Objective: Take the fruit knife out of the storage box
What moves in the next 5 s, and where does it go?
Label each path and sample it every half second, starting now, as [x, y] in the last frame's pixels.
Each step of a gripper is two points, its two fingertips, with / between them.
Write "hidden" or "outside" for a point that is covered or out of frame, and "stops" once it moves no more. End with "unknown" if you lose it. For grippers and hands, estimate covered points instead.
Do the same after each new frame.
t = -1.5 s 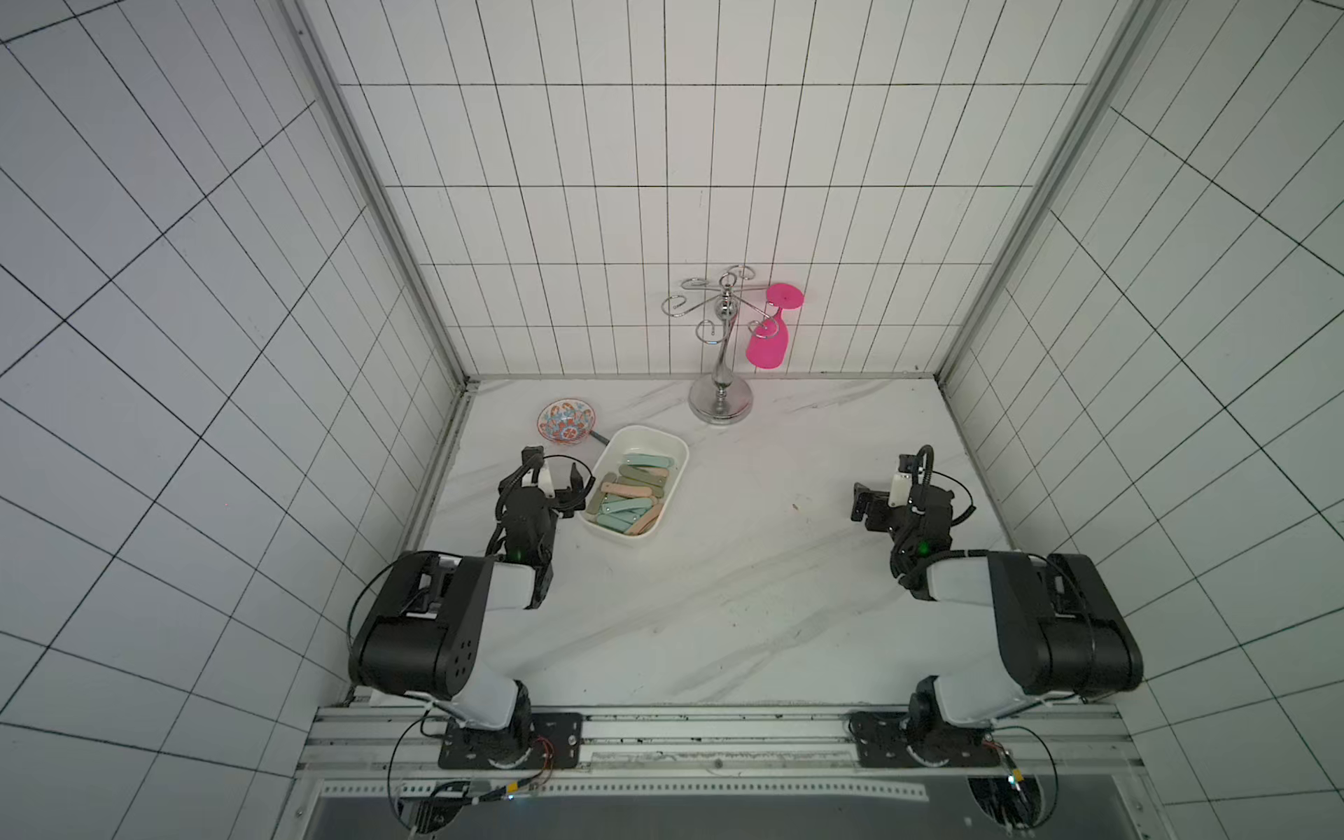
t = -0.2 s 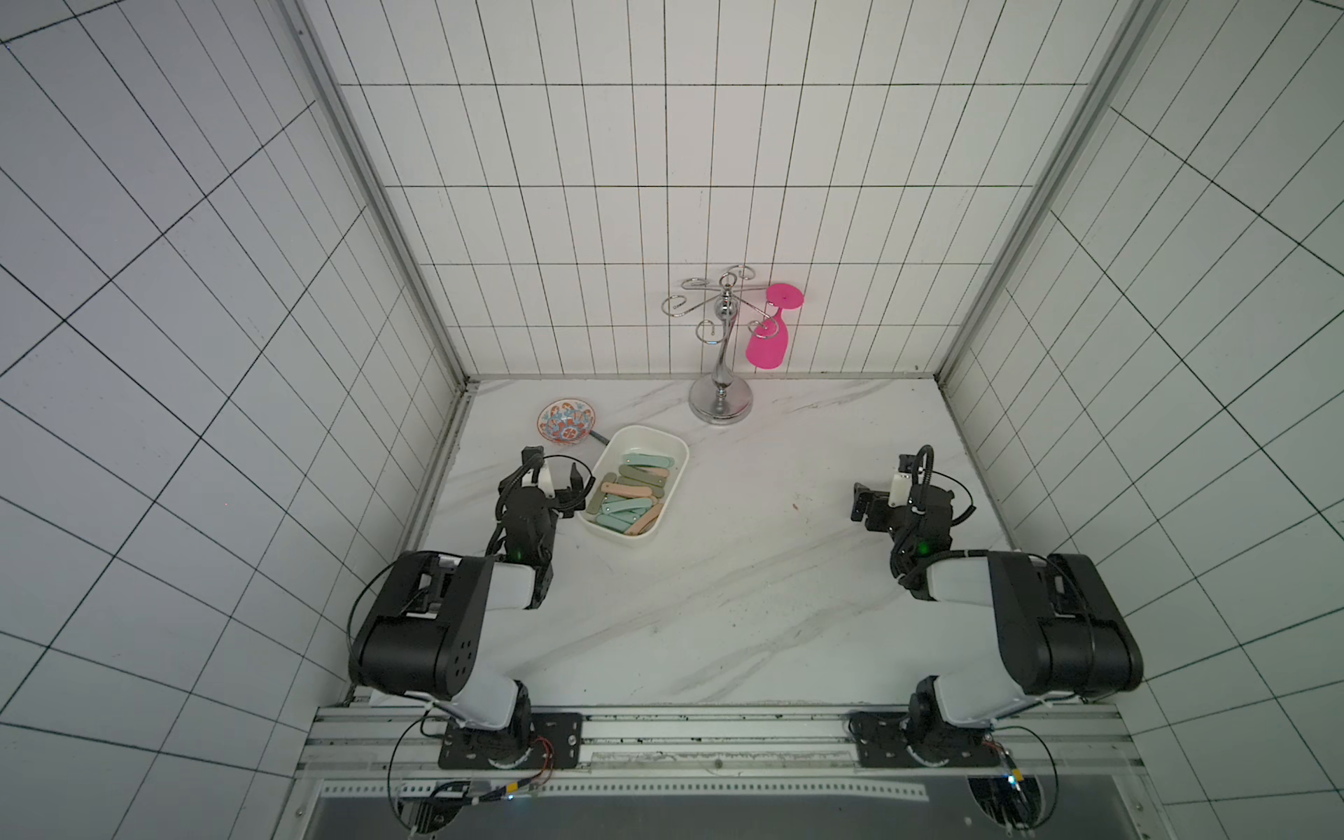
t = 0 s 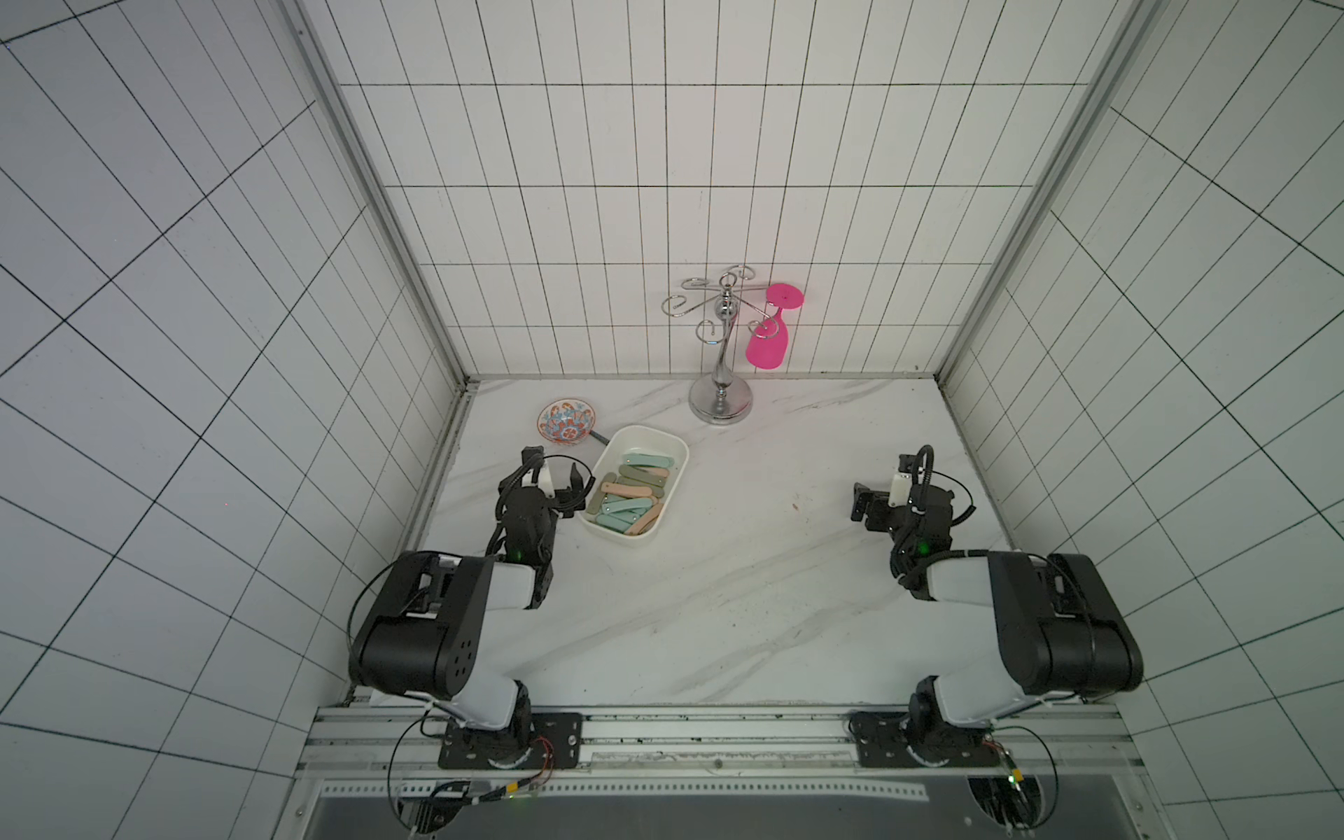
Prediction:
peach fruit knife: [630, 489] [630, 489] [630, 489] [630, 489] [630, 489] [630, 489] [630, 489] [630, 489] [630, 489] [645, 481] [661, 472]
left gripper: [578, 466]/[546, 466] [573, 463]/[543, 463] [569, 460]/[540, 460] [593, 430]/[562, 430] [634, 418]/[605, 416] [643, 449]/[619, 441] [628, 485]/[613, 498] [628, 491]/[613, 506] [624, 491]/[617, 504] [645, 481]/[638, 491] [667, 470]/[659, 479]
right gripper: [853, 517]/[857, 487] [858, 511]/[863, 482] [863, 506]/[869, 477] [869, 470]/[882, 444] [820, 468]/[830, 439] [804, 479]/[813, 447] stops

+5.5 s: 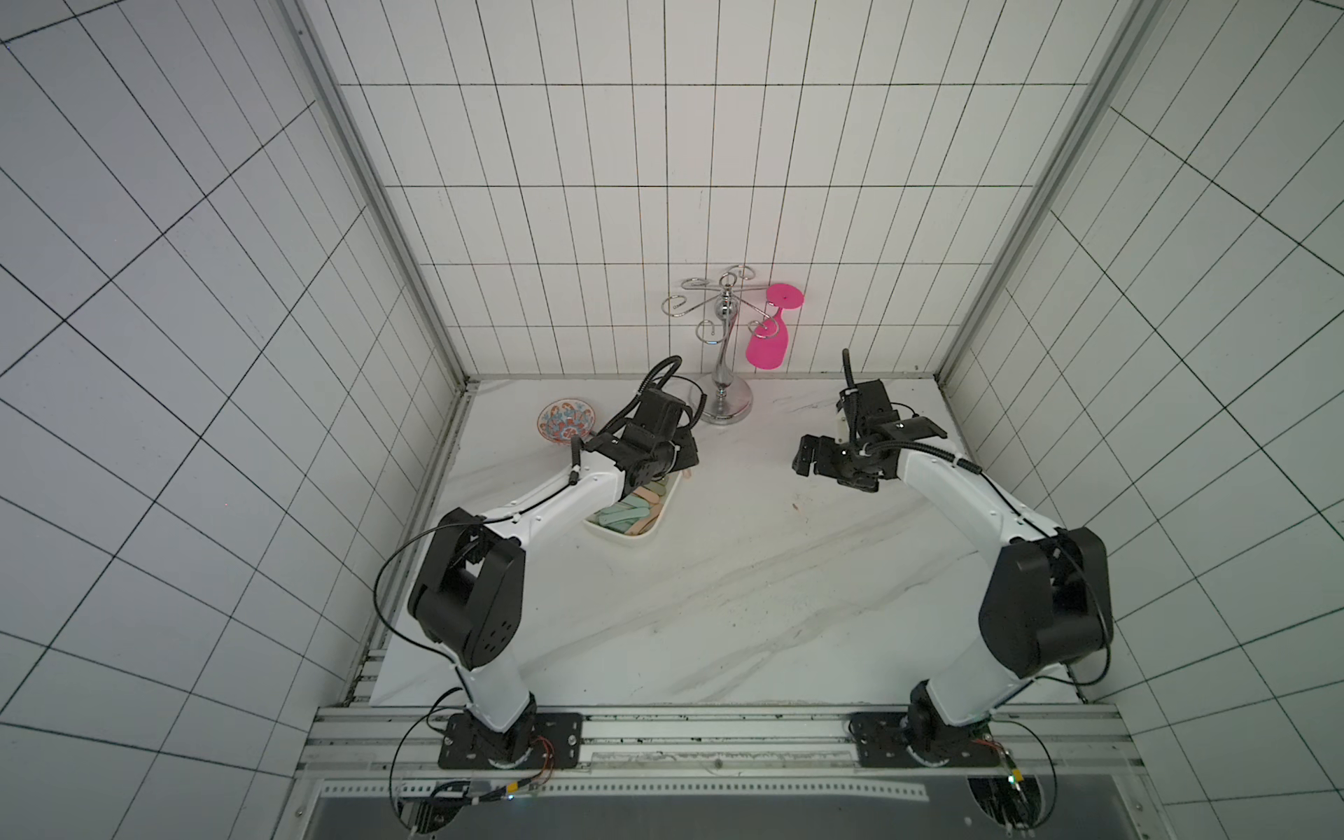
peach fruit knife: [676, 464] [701, 477] [726, 490] [740, 497] stops
left gripper: [689, 460]/[680, 466] [711, 474]/[701, 479] [732, 487]/[722, 492] [746, 495]/[733, 499] [747, 494]/[730, 498] [744, 491]/[725, 496] [733, 476]/[715, 482] [702, 466]/[684, 472] [667, 484]/[646, 492] [648, 491]/[622, 504] [630, 498]/[598, 517]

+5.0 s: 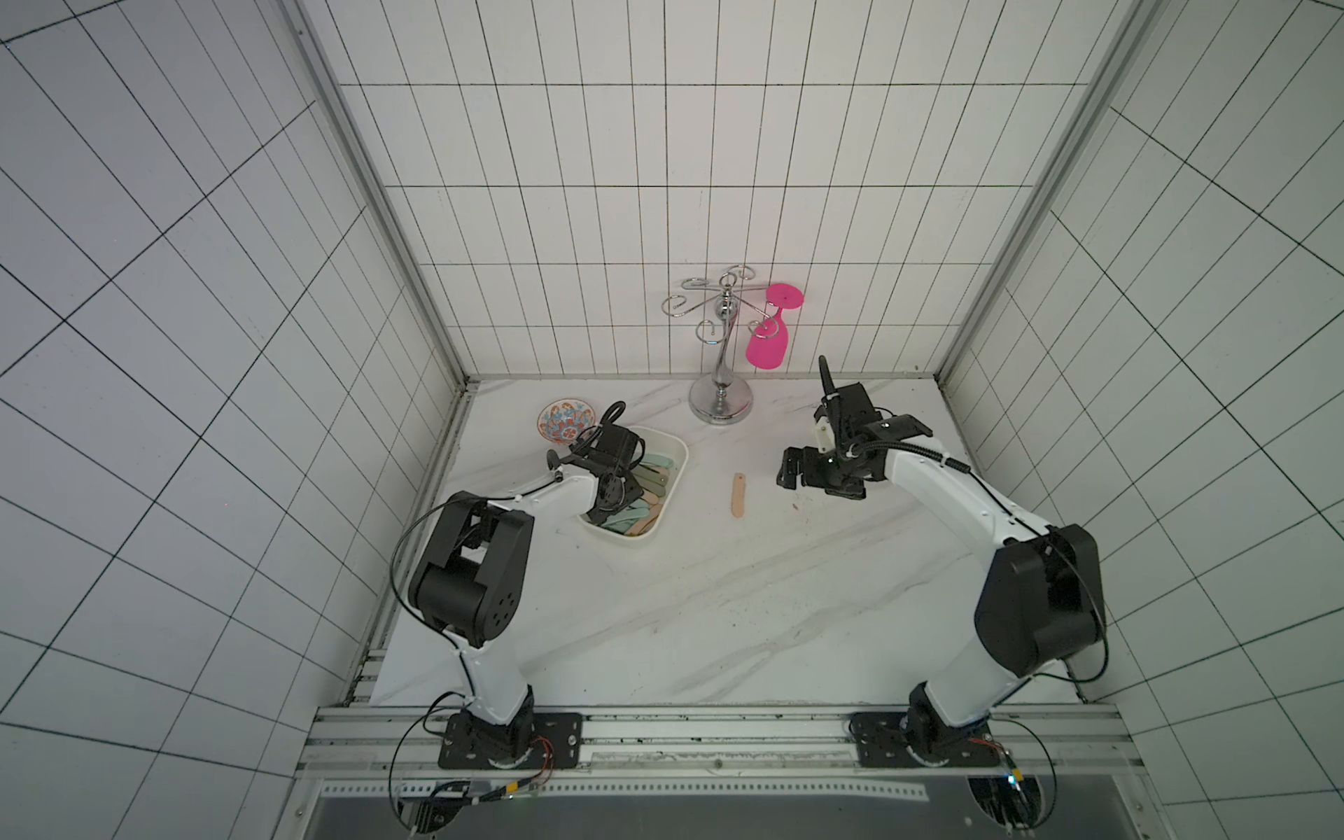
left gripper: [630, 498]/[598, 517] [630, 498]/[598, 517] [630, 498]/[598, 517] [630, 498]/[598, 517] [632, 498]/[601, 517] [634, 498]/[601, 519] [636, 499]/[601, 511] [639, 508]/[602, 507] [635, 510]/[601, 504] [631, 509]/[612, 504] [636, 487]/[626, 487]

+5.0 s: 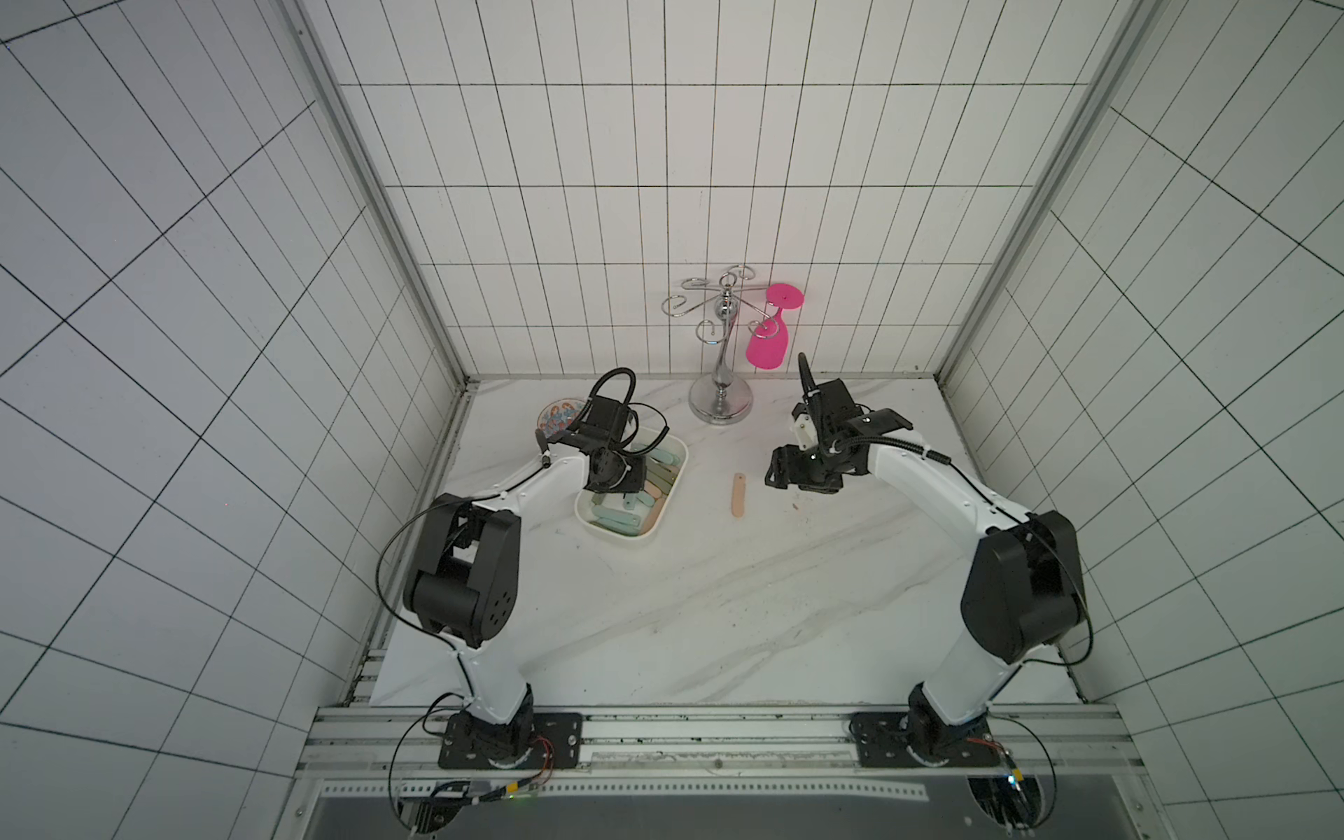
mint green fruit knife: [630, 489] [664, 475] [697, 464] [709, 466] [718, 459] [735, 448] [749, 458] [756, 481] [758, 492] stops
left gripper: [636, 487]/[626, 487] [672, 454]/[664, 460] [706, 447]/[697, 454] [715, 449]/[706, 456] [715, 445]/[703, 451] [707, 439]/[690, 438] [690, 448]/[671, 441] [675, 458]/[656, 450] [672, 461]/[653, 453] [672, 462]/[653, 454] [665, 468]/[641, 467]
right gripper: [766, 483]/[775, 454] [741, 472]/[750, 454] [712, 468]/[725, 451] [706, 473]/[715, 458] [715, 471]/[719, 461] [732, 462]/[736, 453] [747, 473]/[751, 465] [753, 493]/[758, 486] [754, 504]/[760, 496] [751, 505]/[764, 494] [751, 495]/[767, 479]

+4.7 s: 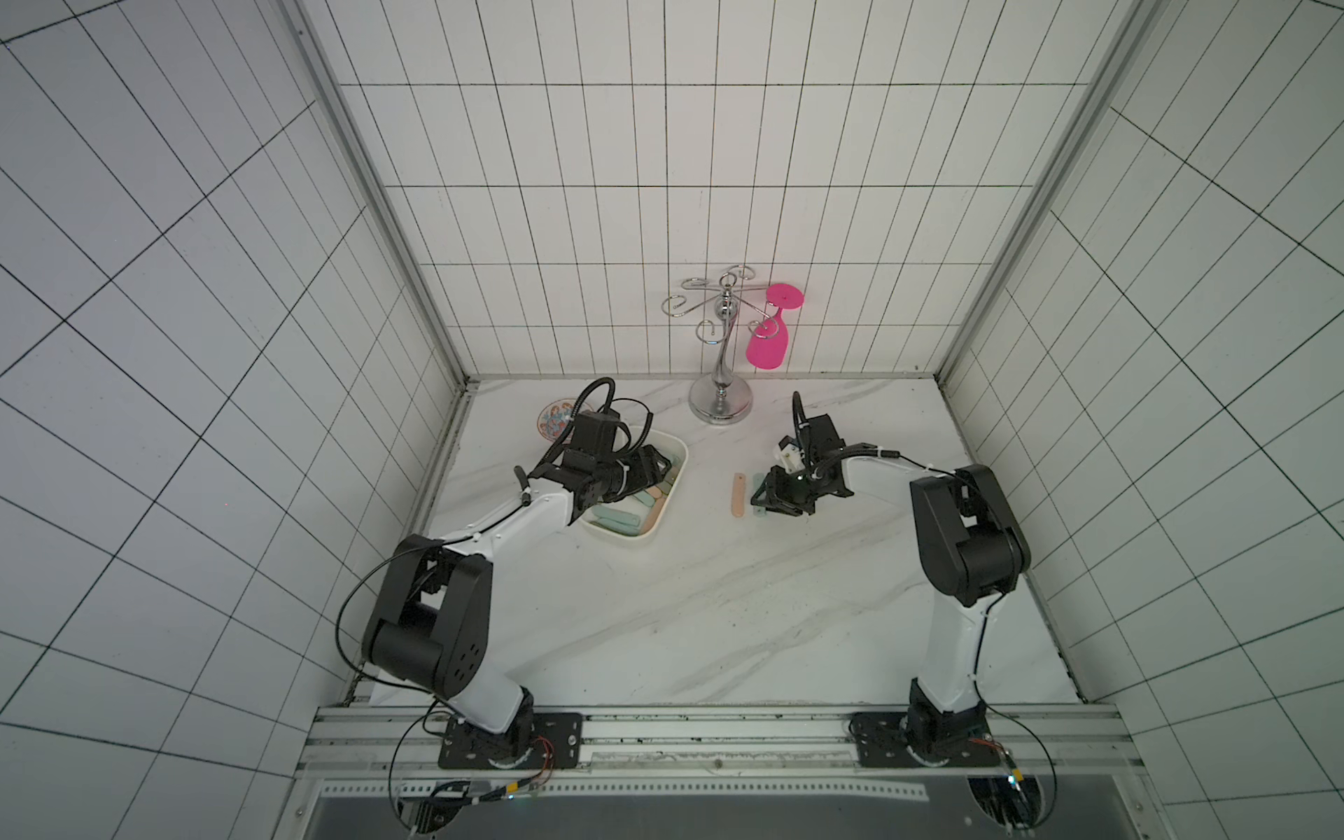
left gripper: [672, 462]/[653, 454] [660, 472]/[633, 476] [647, 483]/[613, 498] stops
right gripper: [750, 504]/[766, 491] [752, 489]/[767, 470] [753, 473]/[768, 449] [755, 471]/[769, 445] [755, 472]/[769, 445] [755, 473]/[768, 446] [751, 476]/[763, 447] [746, 479]/[759, 449] stops

